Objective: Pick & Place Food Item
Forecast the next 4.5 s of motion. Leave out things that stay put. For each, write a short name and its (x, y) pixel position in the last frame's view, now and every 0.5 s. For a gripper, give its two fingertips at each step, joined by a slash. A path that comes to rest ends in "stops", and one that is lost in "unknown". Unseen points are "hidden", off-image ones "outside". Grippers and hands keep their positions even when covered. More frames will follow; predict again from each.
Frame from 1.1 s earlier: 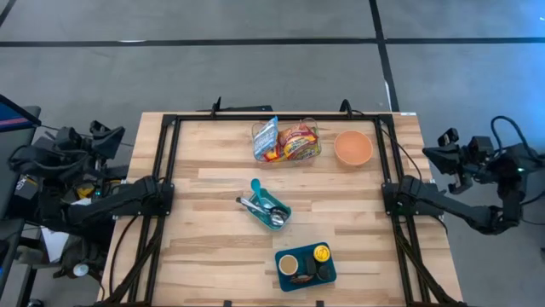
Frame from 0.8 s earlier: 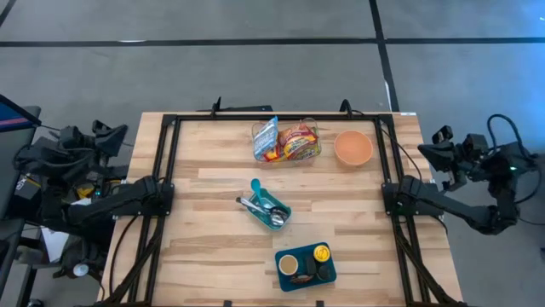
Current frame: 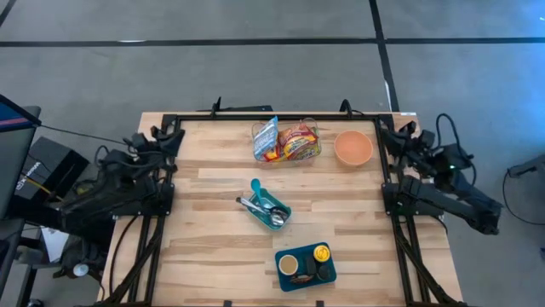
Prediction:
robot's left gripper: (184, 130)/(184, 130) (198, 137)/(198, 137) (203, 142)/(203, 142) stops
robot's right gripper: (379, 130)/(379, 130) (365, 133)/(365, 133) (352, 144)/(352, 144) (348, 149)/(348, 149) stops

